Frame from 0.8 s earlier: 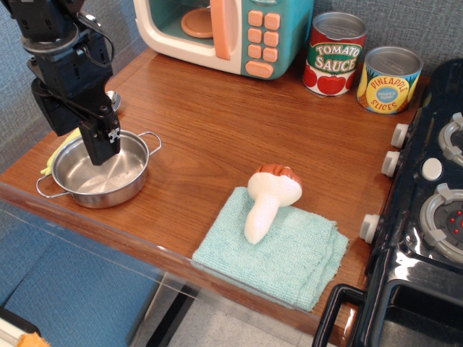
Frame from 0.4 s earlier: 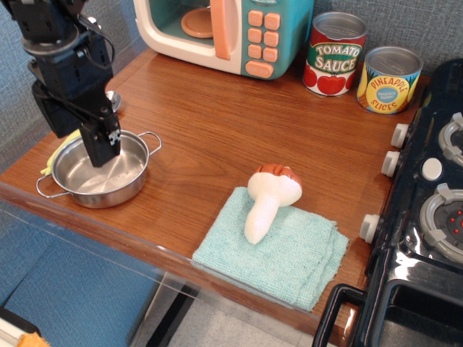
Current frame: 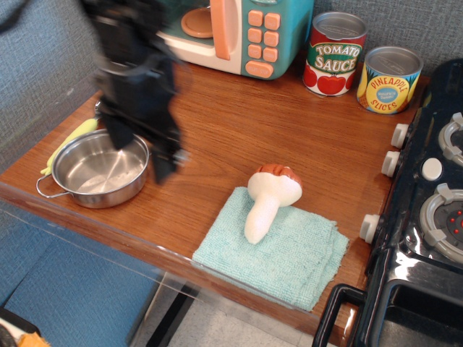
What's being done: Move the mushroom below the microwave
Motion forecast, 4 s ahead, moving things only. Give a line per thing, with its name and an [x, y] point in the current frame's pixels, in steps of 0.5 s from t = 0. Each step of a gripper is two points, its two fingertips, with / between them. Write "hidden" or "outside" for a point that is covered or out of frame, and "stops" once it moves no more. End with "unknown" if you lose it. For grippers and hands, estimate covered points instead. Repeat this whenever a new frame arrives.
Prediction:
white toy mushroom with brown cap: [271, 200] [271, 200] [271, 202] [268, 207] [263, 148] [205, 97] [156, 76] [151, 83] [149, 87]
black robot gripper: [122, 146]/[163, 179] [222, 192]/[268, 229] [246, 213]/[297, 247] [244, 221]/[268, 238] [238, 157]/[252, 168] [179, 102]/[193, 112] [131, 78]/[144, 88] [125, 74]/[146, 85] [109, 46]/[140, 62]

